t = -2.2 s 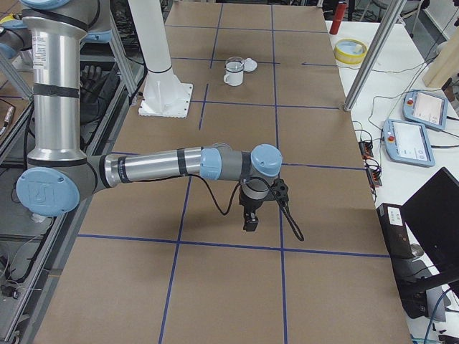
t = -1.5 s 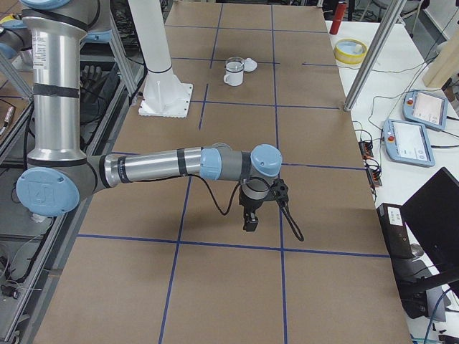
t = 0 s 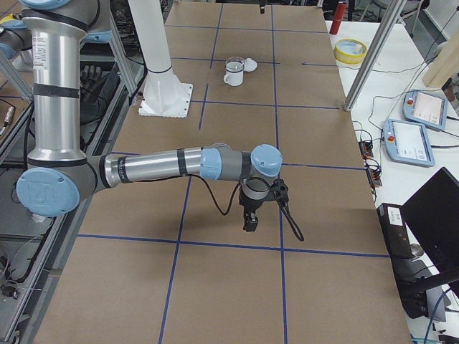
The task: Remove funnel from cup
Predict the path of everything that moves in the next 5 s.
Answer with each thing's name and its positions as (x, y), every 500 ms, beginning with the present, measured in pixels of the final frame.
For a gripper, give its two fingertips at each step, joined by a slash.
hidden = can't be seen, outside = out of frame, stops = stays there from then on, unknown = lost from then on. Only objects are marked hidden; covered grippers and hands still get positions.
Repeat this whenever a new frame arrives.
clear glass funnel: (235, 64) (235, 64) (235, 64) (235, 64) (235, 64) (235, 64) (238, 60) (251, 45) (265, 29) (281, 33) (297, 41)
robot's left gripper: (260, 10)/(261, 16) (244, 37)/(245, 44) (237, 52)/(239, 60) (233, 62)/(234, 72) (234, 67)/(235, 76) (235, 72)/(235, 75) (239, 68)/(239, 68) (253, 45)/(253, 45) (269, 28)/(269, 28) (292, 27)/(292, 26) (302, 37)/(302, 36)

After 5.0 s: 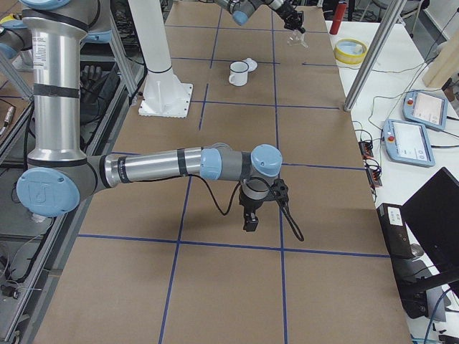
clear glass funnel: (297, 40) (294, 51) (292, 60) (291, 62) (291, 64) stops
robot's left gripper: (302, 35)/(303, 35) (298, 50)/(298, 49) (296, 55)/(296, 55) (295, 59)/(295, 58) (295, 59)/(295, 59) (290, 63)/(297, 57) (288, 63)/(297, 56) (277, 55)/(286, 50) (259, 50)/(266, 48) (250, 48)/(255, 51) (252, 50)/(255, 56)

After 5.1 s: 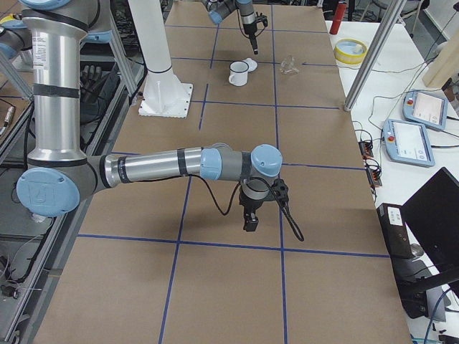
white lid with knob: (249, 65) (249, 65) (249, 65) (249, 65) (249, 65) (249, 65) (249, 64) (249, 60) (249, 47) (245, 42) (243, 50)
robot's left gripper: (253, 50)/(255, 57) (254, 53)/(255, 60) (253, 54)/(254, 62) (251, 56)/(252, 64) (249, 59)/(250, 66) (248, 61)/(248, 66) (248, 62)/(248, 65) (248, 59)/(248, 62) (248, 44)/(248, 47) (243, 37)/(243, 40) (239, 49)/(241, 52)

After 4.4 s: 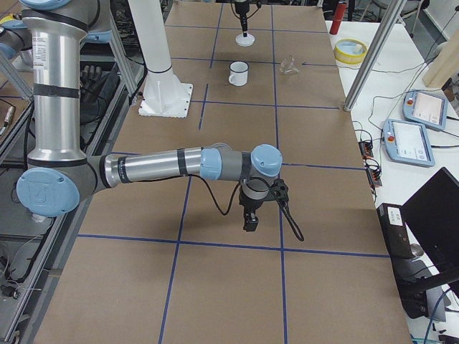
white lid with knob: (245, 39) (243, 48) (241, 57) (241, 59) (242, 62) (242, 63) stops
robot's left gripper: (244, 36)/(244, 39) (240, 46)/(241, 50) (240, 54)/(241, 57) (242, 56)/(243, 60) (241, 58)/(242, 61) (241, 59)/(242, 63) (241, 59)/(242, 62) (240, 58)/(242, 63) (239, 55)/(242, 63) (241, 57)/(243, 65) (247, 60)/(250, 68)

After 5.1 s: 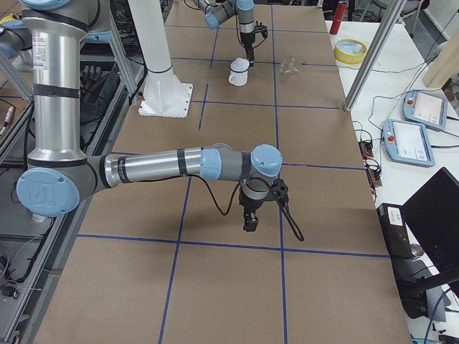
robot's left gripper: (248, 61)/(250, 68) (248, 63)/(251, 71) (248, 65)/(251, 72) (248, 65)/(250, 73) (256, 57)/(258, 64) (273, 35)/(273, 42) (279, 17)/(278, 24) (272, 3)/(270, 10) outside/(258, 0) outside outside

